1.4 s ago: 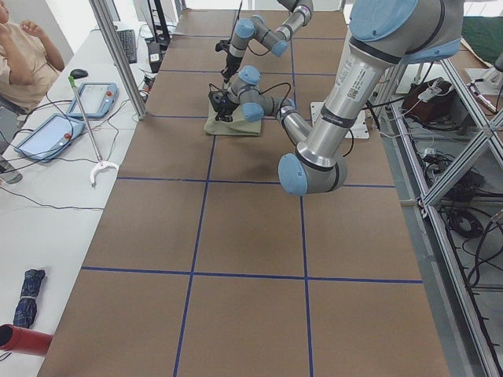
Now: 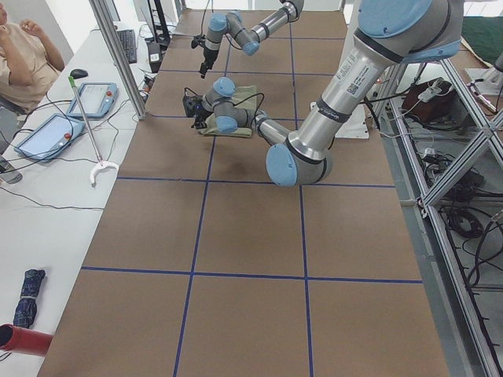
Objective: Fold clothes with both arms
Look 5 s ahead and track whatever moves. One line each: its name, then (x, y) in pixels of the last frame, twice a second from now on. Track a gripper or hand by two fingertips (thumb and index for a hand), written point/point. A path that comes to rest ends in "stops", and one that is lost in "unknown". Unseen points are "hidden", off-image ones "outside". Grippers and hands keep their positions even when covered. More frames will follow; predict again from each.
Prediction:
hand on the left: outside outside (20, 17)/(25, 6) (25, 16)/(30, 6) (30, 15)/(35, 6) (31, 15)/(36, 6) (27, 15)/(35, 6) (24, 15)/(33, 7) (25, 16)/(32, 10) (26, 17)/(31, 12) (27, 20)/(32, 16)
hand on the right: (21, 27)/(20, 23) (24, 21)/(24, 14) (27, 16)/(28, 6) (31, 15)/(32, 5) (34, 14)/(36, 4) (35, 14)/(38, 4) (34, 15)/(38, 5) (33, 16)/(38, 6) (31, 15)/(32, 7) (29, 14)/(26, 7) (30, 14)/(26, 7)
robot's left gripper: (193, 128)/(190, 118) (190, 137)/(191, 127) (175, 173)/(181, 162) (157, 203)/(167, 191) (157, 207)/(169, 192) (170, 257)/(185, 231) (175, 278)/(188, 249) (167, 267)/(182, 240) (170, 258)/(184, 232) (176, 260)/(190, 233) (187, 274)/(198, 247)
robot's right gripper: (203, 79)/(210, 71) (207, 55)/(212, 48) (215, 29)/(217, 23) (224, 15)/(224, 9) (229, 11)/(229, 5) (233, 11)/(233, 5) (234, 13)/(234, 7) stops

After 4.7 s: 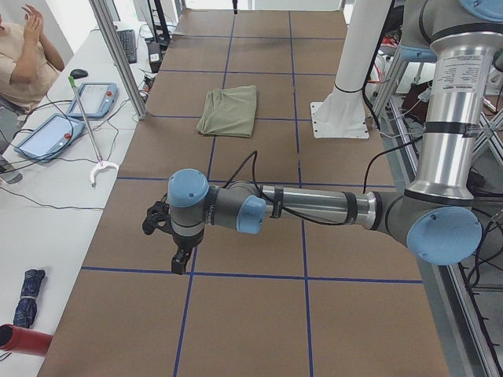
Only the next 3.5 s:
hand on the left: (26, 18)/(31, 13) (28, 23)/(34, 20) (30, 24)/(36, 20) (31, 22)/(37, 17) (33, 21)/(38, 14) (38, 21)/(42, 14) (42, 23)/(47, 14) (46, 24)/(51, 14)
hand on the right: (28, 14)/(23, 7) (31, 15)/(28, 8) (34, 16)/(33, 9) (35, 18)/(37, 11) (37, 19)/(41, 12) (40, 20)/(45, 12) (45, 20)/(49, 11) (48, 20)/(52, 10)
robot's left gripper: (182, 268)/(194, 242) (195, 275)/(204, 247) (206, 278)/(213, 250) (206, 272)/(214, 245) stops

